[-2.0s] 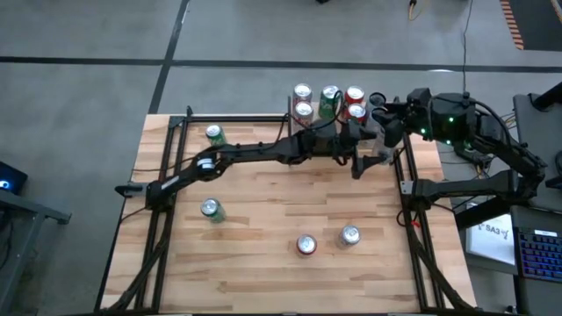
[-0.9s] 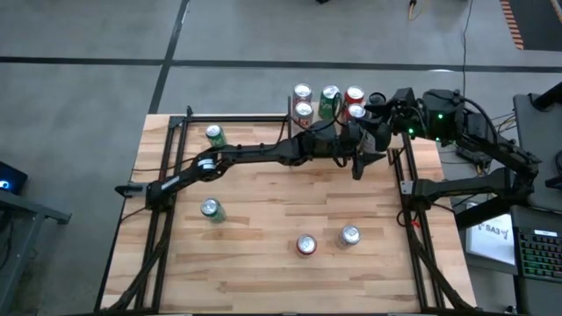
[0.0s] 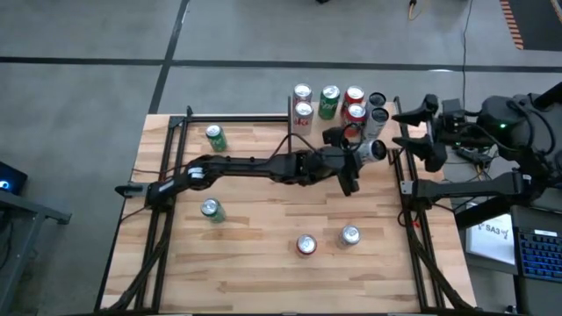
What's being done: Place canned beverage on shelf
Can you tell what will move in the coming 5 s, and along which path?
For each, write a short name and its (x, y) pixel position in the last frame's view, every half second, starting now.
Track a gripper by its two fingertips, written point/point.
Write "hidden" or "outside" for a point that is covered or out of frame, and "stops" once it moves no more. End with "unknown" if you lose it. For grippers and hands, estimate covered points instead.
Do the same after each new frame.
tall white can with black top: (369, 153) (348, 153) (303, 145) (295, 149) (292, 152) (293, 155) (318, 145) (366, 139) (398, 132) (408, 136) (405, 137)
robot's left gripper: (361, 142)/(366, 156) (347, 143)/(350, 159) (303, 135)/(313, 147) (294, 136)/(305, 148) (296, 140)/(306, 151) (297, 144)/(308, 158) (298, 154)/(309, 172) (308, 173)/(314, 194) (307, 172)/(314, 193) (304, 167)/(311, 188) (298, 159)/(307, 179)
robot's right gripper: (371, 139)/(372, 121) (361, 145)/(362, 126) (321, 154)/(324, 133) (294, 161)/(302, 141) (284, 156)/(293, 136) (282, 153)/(289, 138) (306, 145)/(313, 129) (354, 135)/(361, 120) (384, 127)/(393, 114) (391, 133)/(400, 121) (389, 131)/(401, 122)

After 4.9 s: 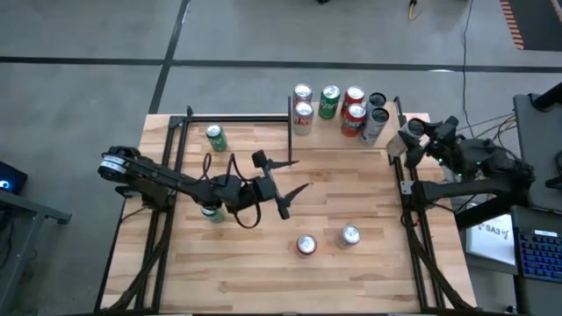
tall white can with black top: (406, 138) (404, 135) (403, 132) (401, 131) (398, 130) stops
robot's left gripper: (299, 161)/(308, 182) (293, 153)/(304, 173) (281, 147)/(291, 168) (272, 144)/(281, 165) (269, 142)/(280, 162) (268, 139)/(279, 159) (267, 139)/(279, 159) (267, 139)/(279, 159) (269, 141)/(280, 160) stops
robot's right gripper: (391, 132)/(402, 122) (391, 126)/(404, 119) (387, 124)/(401, 118) (388, 123)/(401, 118) (388, 119)/(403, 115) (392, 116)/(406, 114) (391, 114)/(409, 113) (394, 110)/(413, 109) (387, 104)/(404, 101) (366, 138)/(375, 134) (380, 122)/(382, 121)

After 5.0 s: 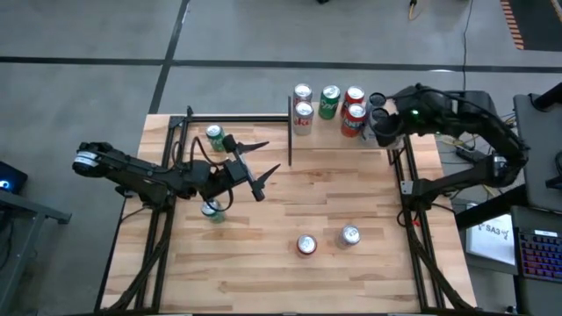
robot's left gripper: (269, 143)/(280, 163) (269, 142)/(279, 162) (268, 141)/(279, 161) (267, 151)/(278, 171) (266, 155)/(276, 174) (266, 155)/(276, 174) (272, 173)/(278, 194) (244, 172)/(248, 193) (246, 175)/(249, 196) stops
robot's right gripper: (380, 122)/(382, 121) (390, 116)/(390, 116) (398, 113)/(398, 113) (412, 97)/(412, 97) (398, 111)/(398, 111) (399, 108)/(399, 108) (403, 109)/(403, 109) (389, 117)/(389, 117) (389, 118)/(389, 118) (401, 114)/(401, 114) (403, 114)/(403, 114)

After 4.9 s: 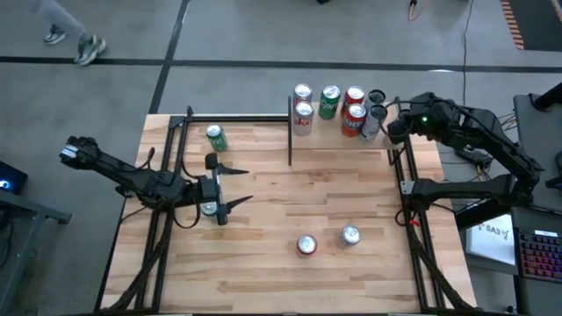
robot's right gripper: (403, 115)/(403, 115) (400, 112)/(400, 112) (397, 116)/(397, 116) (398, 116)/(398, 116) (396, 112)/(396, 112) (396, 137)/(396, 137) (406, 126)/(406, 126) (405, 123)/(405, 123) (398, 105)/(398, 105) (401, 106)/(401, 106) (403, 107)/(403, 107)

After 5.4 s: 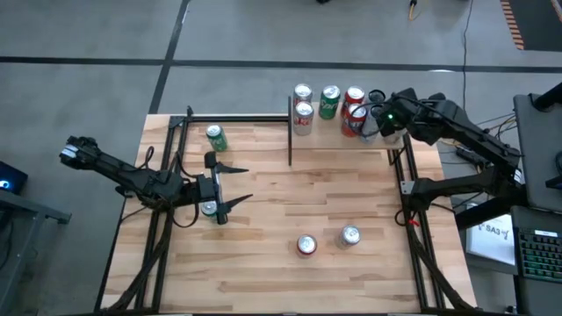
robot's left gripper: (249, 171)/(253, 193) (249, 171)/(253, 193) (249, 171)/(253, 193) (249, 171)/(253, 193) (251, 172)/(255, 194) (259, 178)/(262, 201) stops
robot's right gripper: (404, 108)/(404, 108) (402, 109)/(402, 109) (398, 113)/(398, 113) (395, 115)/(395, 115) (388, 110)/(388, 110) (380, 111)/(380, 111) (379, 115)/(379, 115) (381, 115)/(381, 115) (381, 111)/(381, 111) (383, 112)/(383, 112) (381, 117)/(381, 117)

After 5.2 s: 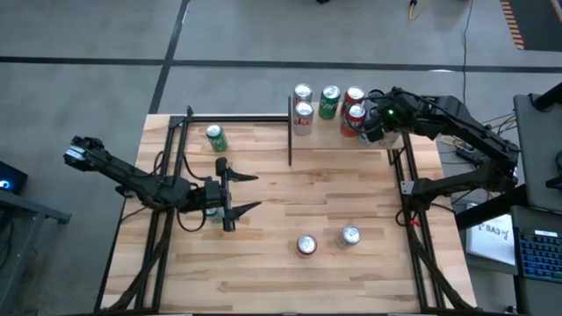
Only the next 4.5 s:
robot's left gripper: (259, 178)/(262, 201) (259, 179)/(262, 201) (254, 161)/(261, 183) (250, 126)/(259, 147) (251, 117)/(260, 137) (256, 128)/(260, 149) (252, 147)/(253, 169) (243, 145)/(244, 167) stops
robot's right gripper: (380, 118)/(380, 118) (382, 116)/(382, 116) (379, 106)/(380, 106) (363, 87)/(363, 87) (362, 81)/(362, 81) (353, 97)/(353, 97) (352, 120)/(352, 120) (347, 117)/(347, 117) (344, 115)/(344, 115) (347, 109)/(347, 109)

